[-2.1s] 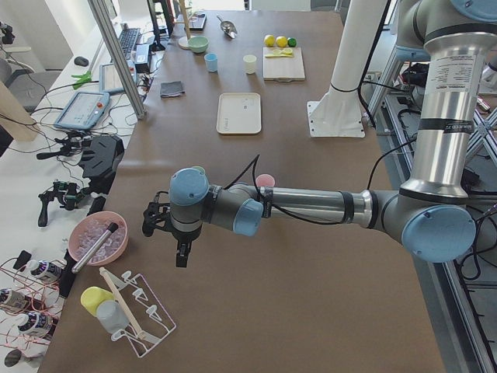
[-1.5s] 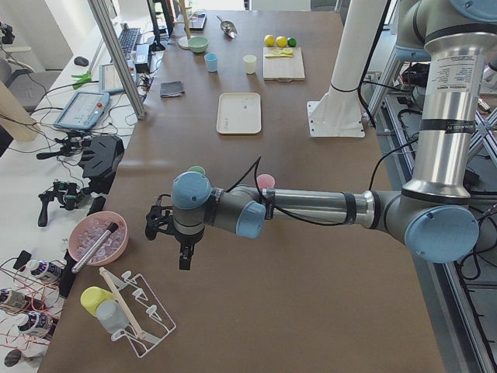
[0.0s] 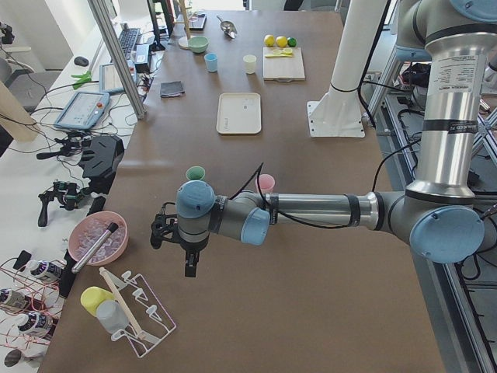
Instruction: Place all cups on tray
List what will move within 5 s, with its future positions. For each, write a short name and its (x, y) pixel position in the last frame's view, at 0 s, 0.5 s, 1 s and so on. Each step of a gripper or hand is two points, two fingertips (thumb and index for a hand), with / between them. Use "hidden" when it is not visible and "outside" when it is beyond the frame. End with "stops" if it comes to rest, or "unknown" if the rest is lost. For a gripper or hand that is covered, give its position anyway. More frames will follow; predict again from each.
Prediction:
human hand (person's right) on the left: outside outside outside outside outside outside outside outside (65, 21)/(63, 25) (64, 30)/(62, 35) (62, 40)/(60, 45)
robot's left gripper: (191, 271)/(195, 243) (191, 275)/(195, 247) (190, 273)/(194, 245) (189, 271)/(193, 243) (186, 264)/(191, 237) (195, 235)/(198, 210) (213, 200)/(212, 179) (219, 190)/(218, 169) (220, 188)/(219, 167) stops
robot's right gripper: (245, 8)/(245, 1) (245, 7)/(245, 1) (245, 7)/(245, 1) (246, 8)/(245, 2) (243, 10)/(242, 4) (239, 22)/(240, 15) (242, 44)/(243, 38) (251, 59)/(252, 51) (252, 61)/(253, 54) (251, 64)/(252, 60) (249, 64)/(249, 64)

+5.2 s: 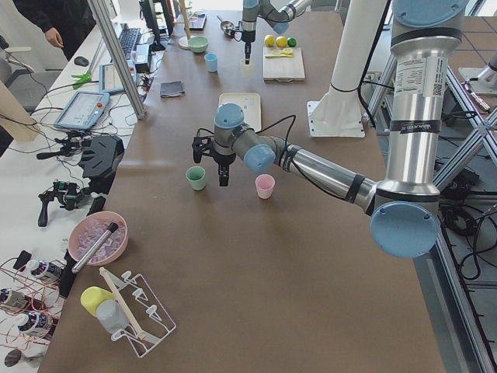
pink cup: (265, 186) (265, 186) (265, 186) (264, 186) (264, 184) (263, 183) (252, 162) (240, 141) (234, 123) (237, 115) (246, 116)
pale yellow cup: (247, 68) (245, 72) (243, 76) (241, 80) (239, 82) (238, 84) (242, 89) (246, 93) (248, 96) hidden hidden
human hand (person's right) on the left: (61, 44)/(60, 48) (69, 50)/(71, 54) (76, 56)/(81, 60) (80, 58)/(87, 62) (79, 57)/(86, 60) (78, 55)/(85, 58) (80, 57)/(88, 60) (82, 58)/(90, 62) stops
robot's left gripper: (222, 185)/(222, 164) (235, 178)/(234, 160) (247, 191)/(247, 172) (256, 200)/(256, 181) (264, 202)/(264, 184) (261, 190)/(262, 184) (253, 174)/(253, 174) (238, 151)/(238, 151) (232, 124)/(232, 124) (237, 118)/(237, 118) (248, 120)/(248, 120)
robot's right gripper: (247, 65)/(247, 65) (243, 71)/(243, 70) (243, 75)/(243, 75) (242, 75)/(242, 75) (241, 76)/(241, 75) (239, 80)/(239, 79) (243, 86)/(243, 86) (248, 91)/(248, 90) (242, 87)/(243, 80) (229, 68)/(230, 61) (220, 55)/(221, 48)

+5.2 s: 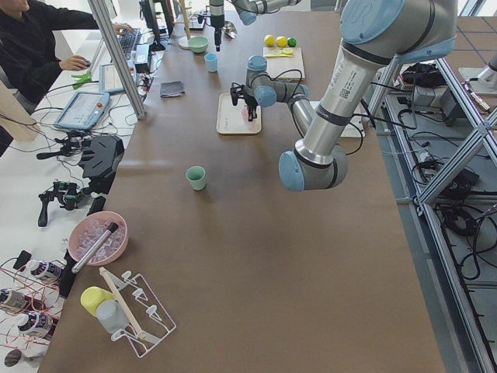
blue cup: (211, 62) (211, 62) (211, 62) (211, 62) (211, 62) hidden (210, 67) (214, 76) (220, 86) (224, 92) (225, 95)
human hand (person's left) on the right: (124, 33)/(133, 30) (119, 33)/(125, 32) (96, 46)/(102, 45) (90, 49)/(96, 50) (90, 50)/(95, 52) (90, 50)/(95, 52) (92, 47)/(97, 49) (97, 40)/(103, 41) (101, 41)/(106, 44) (100, 44)/(106, 46) (98, 46)/(105, 46)
robot's left gripper: (250, 121)/(250, 121) (249, 124)/(247, 116) (241, 122)/(240, 108) (230, 121)/(230, 106) (220, 122)/(220, 107) (202, 137)/(205, 121) (199, 168)/(205, 152) (192, 179)/(199, 163) (187, 184)/(192, 168) (190, 187)/(195, 172) (194, 187)/(197, 176)
robot's right gripper: (219, 53)/(220, 45) (216, 48)/(217, 41) (215, 53)/(216, 45) (216, 58)/(216, 51) (216, 60)/(216, 59) (213, 60)/(213, 59) (211, 65)/(211, 65) (215, 75)/(215, 74) (222, 85)/(222, 84) (226, 89)/(226, 89) (225, 91)/(226, 87)

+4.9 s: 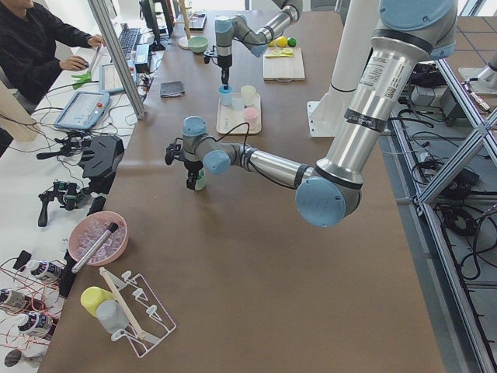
green cup: (196, 178) (196, 161) (196, 144) (202, 132) (215, 126) (227, 121) stops
human hand (person's left) on the right: (98, 46)/(105, 46) (98, 47)/(105, 47) (98, 48)/(105, 49) (97, 48)/(104, 48) (96, 46)/(103, 45) (96, 44)/(102, 41) (92, 48)/(98, 48) (89, 52)/(93, 55) (89, 52)/(94, 55) (90, 49)/(95, 52) (92, 44)/(98, 45)
robot's left gripper: (192, 189)/(196, 176) (198, 179)/(198, 177) (192, 158)/(192, 157) (204, 132)/(204, 131) (220, 124)/(220, 123) (229, 126)/(229, 126) (229, 129)/(229, 126) (212, 128)/(214, 114) (189, 135)/(194, 119) (167, 180)/(172, 161) (153, 215)/(159, 193)
robot's right gripper: (226, 90)/(227, 89) (221, 86)/(223, 79) (215, 75)/(218, 68) (213, 66)/(215, 58) (213, 59)/(215, 51) (213, 58)/(216, 51) (213, 57)/(216, 50) (216, 56)/(217, 48) (218, 48)/(218, 41) (224, 33)/(224, 26) (230, 21)/(229, 14)

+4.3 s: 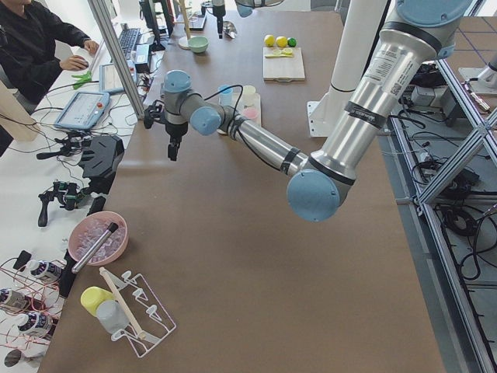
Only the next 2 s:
human hand (person's left) on the right: (89, 51)/(94, 54) (91, 46)/(97, 48) (93, 41)/(100, 41) (95, 36)/(102, 35) (93, 45)/(99, 45)
robot's left gripper: (174, 161)/(179, 143) (159, 202)/(164, 182) (154, 242)/(162, 216) (175, 261)/(181, 234) (176, 260)/(181, 233)
robot's right gripper: (222, 39)/(222, 32) (227, 24)/(227, 17) (233, 18)/(233, 11) stops

